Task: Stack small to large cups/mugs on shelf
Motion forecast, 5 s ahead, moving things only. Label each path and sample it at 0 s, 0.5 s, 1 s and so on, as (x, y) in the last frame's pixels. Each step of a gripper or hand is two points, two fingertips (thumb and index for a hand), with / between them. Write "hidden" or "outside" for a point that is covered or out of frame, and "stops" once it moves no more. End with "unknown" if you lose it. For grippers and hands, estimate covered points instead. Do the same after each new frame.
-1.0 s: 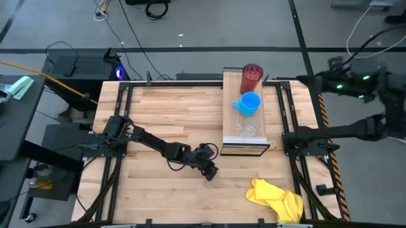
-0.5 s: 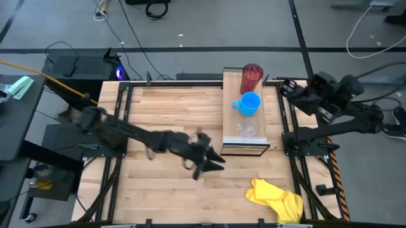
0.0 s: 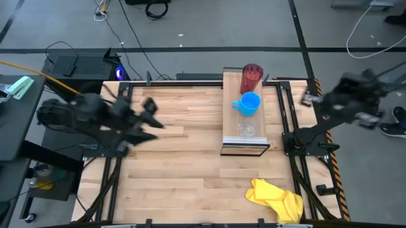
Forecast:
robot's left gripper: (165, 128)/(159, 137) (134, 136)/(125, 145) (116, 136)/(107, 143) (108, 133)/(99, 140) (122, 138)/(113, 144) (133, 144)/(126, 150) (149, 153)/(144, 159) (154, 153)/(149, 159) stops
robot's right gripper: (338, 119)/(330, 116) (388, 111)/(380, 107) (356, 115)/(350, 112) (335, 124)/(330, 121) (322, 130)/(316, 127) (310, 134)/(304, 132) (270, 154)/(266, 151) (264, 154)/(261, 151) (277, 158)/(273, 155) (286, 173)/(282, 171) (288, 182)/(284, 179)

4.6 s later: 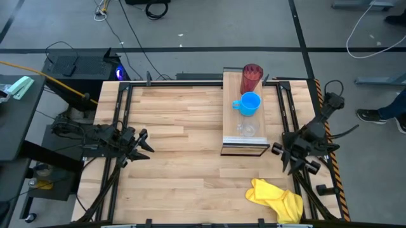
human hand: outside outside outside outside outside outside outside (1, 219)/(3, 218) (2, 209)/(6, 212) stops
robot's right gripper: (287, 174)/(283, 172) (287, 183)/(283, 180) stops

